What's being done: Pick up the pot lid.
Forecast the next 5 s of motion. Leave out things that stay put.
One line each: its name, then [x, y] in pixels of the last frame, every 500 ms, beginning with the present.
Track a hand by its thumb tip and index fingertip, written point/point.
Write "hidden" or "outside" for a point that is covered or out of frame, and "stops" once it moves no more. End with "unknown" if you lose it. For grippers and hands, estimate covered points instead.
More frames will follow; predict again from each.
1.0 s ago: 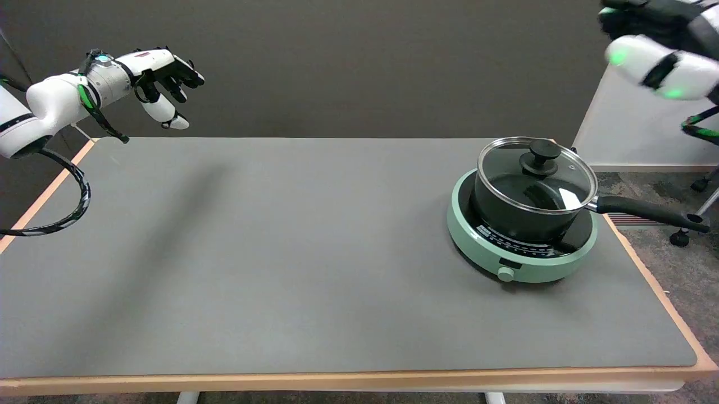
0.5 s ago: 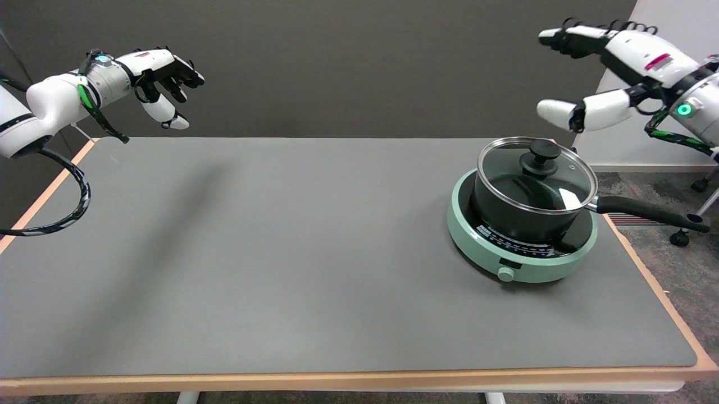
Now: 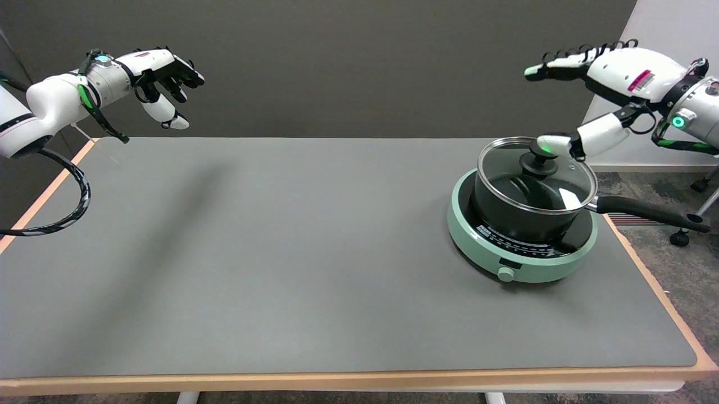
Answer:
right robot hand: [539, 143]/[526, 75] [546, 168]/[516, 117] [547, 159]/[519, 116] [546, 165]/[520, 123] [545, 168]/[522, 131] [543, 168]/[527, 139] [542, 167]/[523, 142] [540, 166]/[523, 145] [537, 167]/[526, 145] stops

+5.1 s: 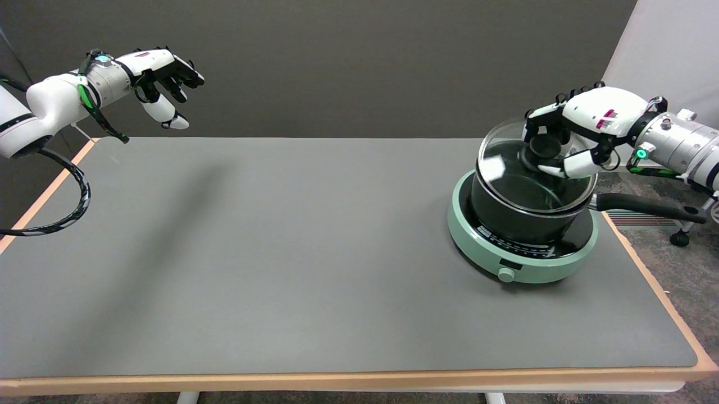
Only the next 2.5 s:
glass pot lid: [537, 166] [541, 150] [540, 145] [537, 141] [543, 128] [543, 110]
right robot hand: [540, 167]/[527, 139] [556, 158]/[530, 131] [557, 153]/[532, 128] [555, 148]/[532, 127] [562, 135]/[541, 112] [565, 119]/[549, 86]

